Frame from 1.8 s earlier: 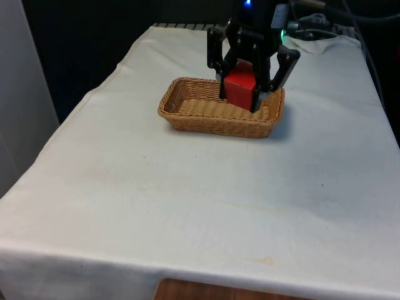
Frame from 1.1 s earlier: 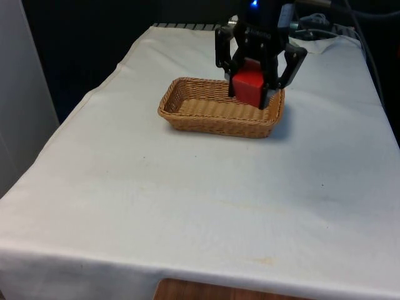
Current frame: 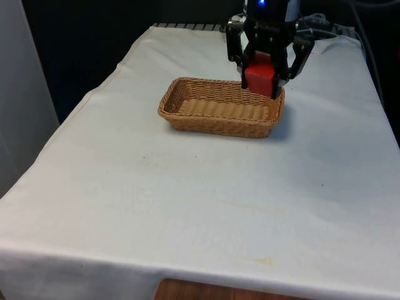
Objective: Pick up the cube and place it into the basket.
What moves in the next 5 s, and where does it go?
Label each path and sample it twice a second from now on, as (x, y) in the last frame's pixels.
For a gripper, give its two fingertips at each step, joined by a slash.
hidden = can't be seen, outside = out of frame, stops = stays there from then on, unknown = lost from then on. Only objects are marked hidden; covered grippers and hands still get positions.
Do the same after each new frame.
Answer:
red cube: (261, 74) (262, 74) (263, 68) (265, 61) (271, 59) (274, 60) (275, 61) (276, 62) (276, 67) (275, 67) (264, 69)
black two-finger gripper: (245, 86)/(275, 96) (247, 86)/(276, 96) (247, 79)/(277, 88) (249, 72)/(278, 81) (256, 70)/(284, 79) (259, 71)/(286, 79) (259, 73)/(288, 79) (261, 74)/(289, 79) (262, 80)/(289, 84) (261, 79)/(288, 82) (250, 81)/(277, 84)

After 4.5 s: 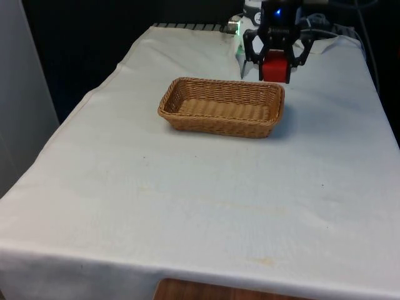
red cube: (275, 67) (264, 69) (252, 71) (241, 73) (230, 84) (227, 92) (226, 97) (227, 99) stops
black two-finger gripper: (261, 79)/(288, 82) (250, 81)/(277, 84) (240, 83)/(265, 85) (229, 85)/(254, 87) (218, 95)/(242, 98) (215, 102)/(238, 106) (214, 106)/(237, 110) (210, 105)/(241, 110) (207, 98)/(245, 103) (209, 87)/(247, 90) (211, 73)/(250, 75)

